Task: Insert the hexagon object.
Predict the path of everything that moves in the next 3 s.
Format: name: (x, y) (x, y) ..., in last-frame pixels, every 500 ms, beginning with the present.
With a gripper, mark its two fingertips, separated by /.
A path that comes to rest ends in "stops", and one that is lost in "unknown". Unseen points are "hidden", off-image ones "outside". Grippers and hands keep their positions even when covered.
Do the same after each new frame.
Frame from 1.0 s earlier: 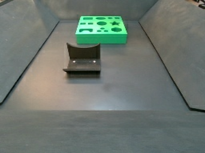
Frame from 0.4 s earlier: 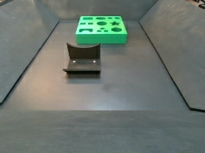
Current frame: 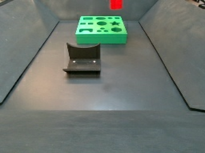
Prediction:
red hexagonal peg: (116, 0) (115, 5) (117, 15) (119, 18) (118, 18) (116, 19) (116, 28)
robot gripper: outside outside (112, 11)/(123, 13) (114, 13)/(125, 17) (113, 13)/(124, 17) (110, 15)/(122, 18) (110, 25)/(122, 27)

